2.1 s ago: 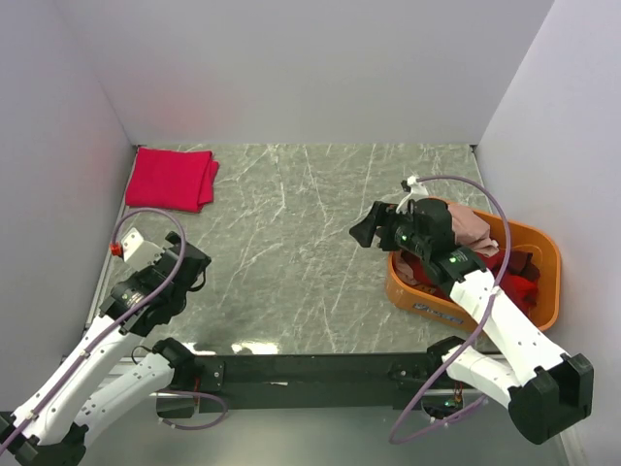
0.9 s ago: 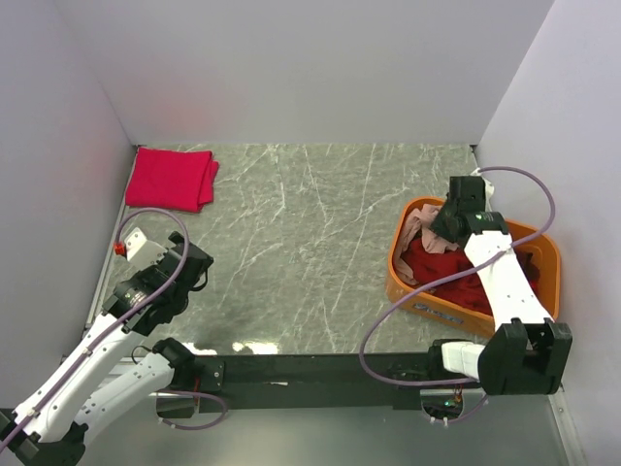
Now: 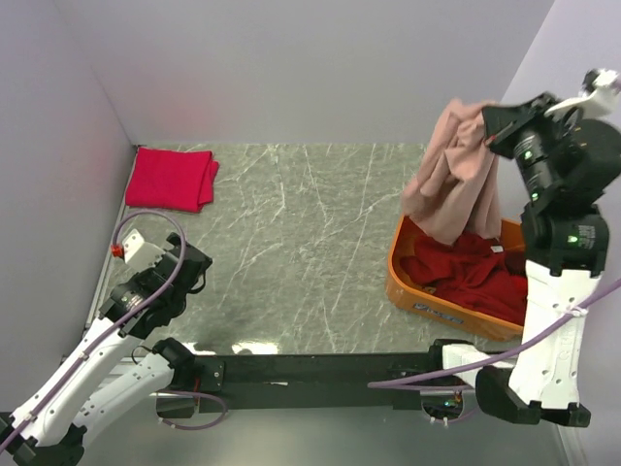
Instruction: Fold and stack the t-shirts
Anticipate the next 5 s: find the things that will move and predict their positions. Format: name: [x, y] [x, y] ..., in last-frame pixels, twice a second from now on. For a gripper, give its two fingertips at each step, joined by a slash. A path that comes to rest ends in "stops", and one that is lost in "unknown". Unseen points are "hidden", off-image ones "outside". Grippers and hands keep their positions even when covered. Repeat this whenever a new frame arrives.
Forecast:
pink t-shirt: [454, 175] [363, 175] [267, 182] [258, 217] [281, 242] [289, 241] [289, 242] [268, 250] [268, 250] [262, 229] [250, 200]
robot's left gripper: [175, 281]/[200, 254] [174, 282]/[198, 254] [167, 288]/[189, 258] [162, 293]/[181, 262] [191, 290]/[215, 263] [214, 292]/[238, 270] [230, 272]/[230, 272] [182, 273]/[182, 273] [184, 274]/[184, 274] [180, 244]/[180, 244] [88, 178]/[88, 178]
robot's right gripper: [486, 106]/[486, 106] [347, 73]/[347, 73] [251, 103]/[251, 103] [265, 146]/[265, 146] [326, 197]/[349, 196] [329, 233]/[352, 230] [324, 235]/[347, 234] [324, 237]/[346, 236] [330, 254]/[351, 251] [346, 227]/[346, 227] [427, 133]/[427, 133]

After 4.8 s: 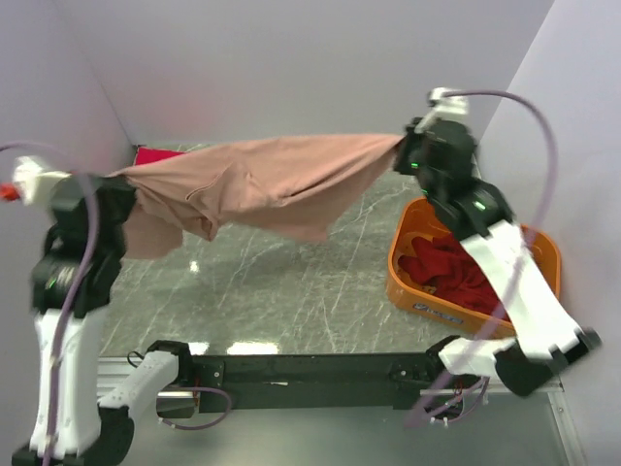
pink t-shirt: [250, 187] [250, 225] [282, 240] [289, 244] [289, 244] [289, 244] [288, 243] [279, 236] [273, 226] [272, 222] [272, 221]
robot's left gripper: [122, 177]/[122, 177] [58, 189]/[58, 189] [150, 219]/[167, 196] [189, 232]/[214, 208] [312, 291]/[343, 292] [308, 300]/[333, 302] [308, 291]/[308, 291] [233, 171]/[233, 171] [177, 146]/[202, 128] [185, 253]/[210, 229] [206, 282]/[230, 260]
robot's right gripper: [398, 143]/[398, 143] [470, 126]/[470, 126] [373, 127]/[381, 127] [358, 154]/[385, 154] [370, 196]/[398, 200] [374, 195]/[403, 200] [376, 195]/[404, 200] [372, 203]/[400, 207] [355, 214]/[383, 215] [299, 263]/[325, 255] [297, 268]/[323, 262]

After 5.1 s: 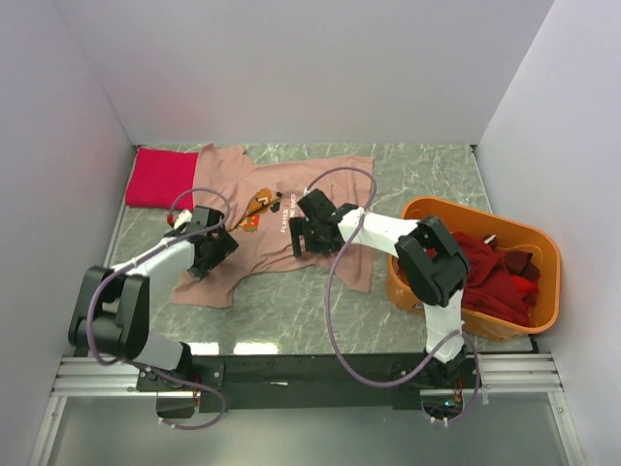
pink t-shirt: [272, 220] [272, 214] [272, 212] [272, 212] [272, 213] [270, 215] [264, 224] [260, 227] [260, 227] [256, 217] [255, 204]
robot's left gripper: [207, 272]/[231, 251] [203, 249]/[226, 228] [176, 295]/[196, 267] [174, 290]/[188, 270] [176, 277]/[181, 271] [176, 284]/[176, 284] [154, 295]/[154, 295] [147, 296]/[147, 296] [148, 296]/[148, 296] [134, 244]/[134, 244] [51, 169]/[51, 169]
robot's right gripper: [297, 255]/[323, 252] [301, 232]/[327, 230] [316, 244]/[343, 242] [320, 248]/[347, 245] [322, 246]/[349, 243] [326, 253]/[354, 250] [332, 296]/[360, 289] [337, 303]/[361, 295] [344, 300]/[346, 300] [340, 239]/[340, 239] [407, 161]/[407, 161]

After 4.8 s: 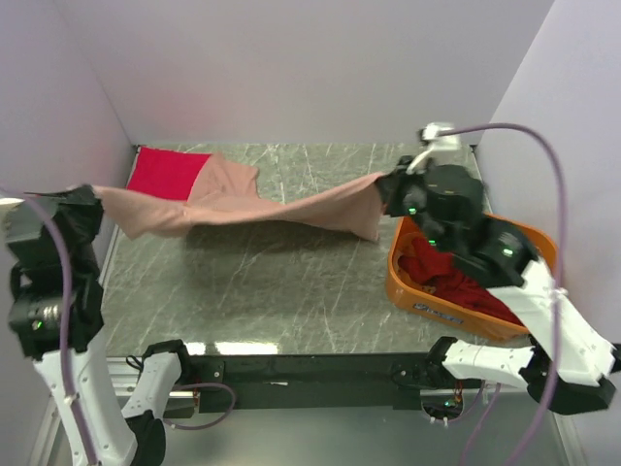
pink t-shirt: [246, 202] [265, 205] [254, 188] [227, 135] [229, 146] [244, 200] [217, 218] [209, 266] [246, 263] [253, 246] [252, 243]
robot's left gripper: [86, 185]/[86, 185] outside [92, 64]/[92, 64] outside [123, 154]/[123, 154] [147, 243]/[147, 243] [34, 186]/[34, 186] outside [61, 116]/[61, 116] [148, 149]/[148, 149] [156, 157]/[156, 157]
robot's right gripper: [378, 178]/[378, 178] [456, 133]/[456, 133] [392, 108]/[392, 108] [407, 33]/[407, 33] [369, 150]/[369, 150] [351, 225]/[351, 225] [398, 155]/[398, 155] [468, 181]/[468, 181] [393, 151]/[393, 151] [354, 166]/[354, 166] [362, 154]/[362, 154]

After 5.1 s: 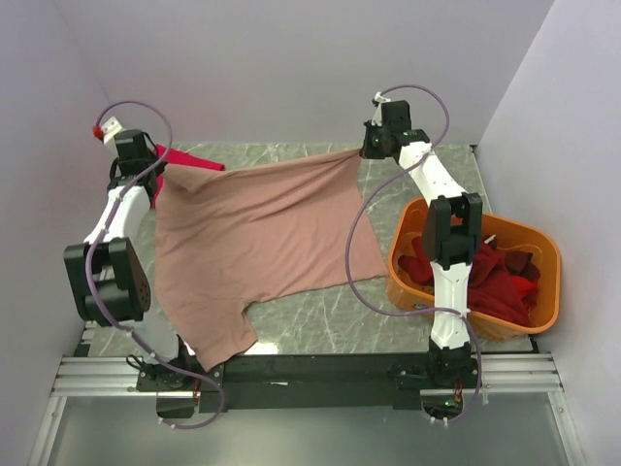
pink t-shirt: [252, 243] [252, 243] [254, 239] [255, 244] [256, 255] [258, 259] [259, 263] [259, 263] [259, 263] [259, 260] [260, 247]
folded red t-shirt: [176, 183] [176, 183] [176, 183] [176, 183] [176, 183] [176, 183] [176, 183] [176, 183] [176, 182] [175, 179] [174, 171]
robot's left gripper: [154, 162]/[154, 162] [126, 161]/[126, 161] [136, 159]/[136, 159] [144, 170]/[144, 170] [151, 212]/[151, 212] [165, 249]/[165, 249] [177, 280]/[182, 268] [170, 266]/[186, 236] [182, 243]/[199, 216] [188, 231]/[207, 208] [196, 207]/[215, 187]
robot's right gripper: [361, 155]/[361, 155] [353, 160]/[353, 160] [353, 139]/[353, 139] [350, 145]/[350, 145] [354, 162]/[354, 162] [355, 163]/[355, 163] [356, 190]/[366, 188] [338, 179]/[357, 176] [324, 194]/[342, 193] [332, 194]/[351, 196] [341, 189]/[360, 193]

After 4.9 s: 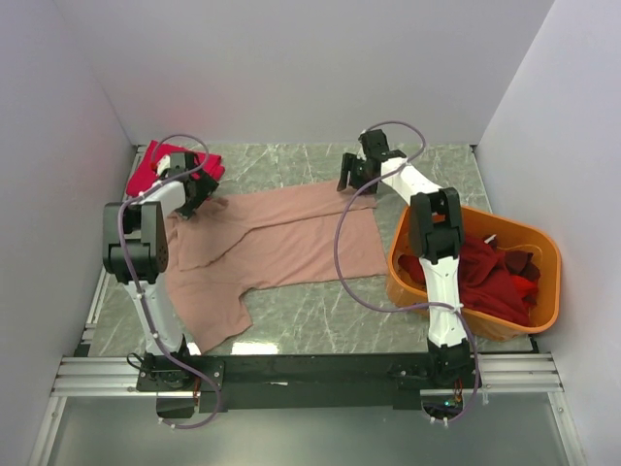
pink t-shirt: [260, 249] [260, 236] stops
robot's left gripper: [194, 212]/[213, 191] [199, 193]/[218, 174] [194, 182]/[217, 163] [181, 239]/[202, 212] [195, 326]/[211, 295] [198, 327]/[206, 310] [198, 312]/[198, 312] [197, 305]/[197, 305] [197, 299]/[197, 299] [197, 293]/[197, 293] [198, 290]/[198, 290]
robot's right gripper: [339, 190]/[357, 194] [347, 177]/[365, 182] [347, 174]/[366, 177] [337, 178]/[359, 177] [341, 226]/[364, 226] [339, 224]/[362, 224] [345, 241]/[368, 240] [347, 279]/[368, 271] [353, 278]/[372, 270] [356, 274]/[365, 269] [359, 270]/[359, 270]

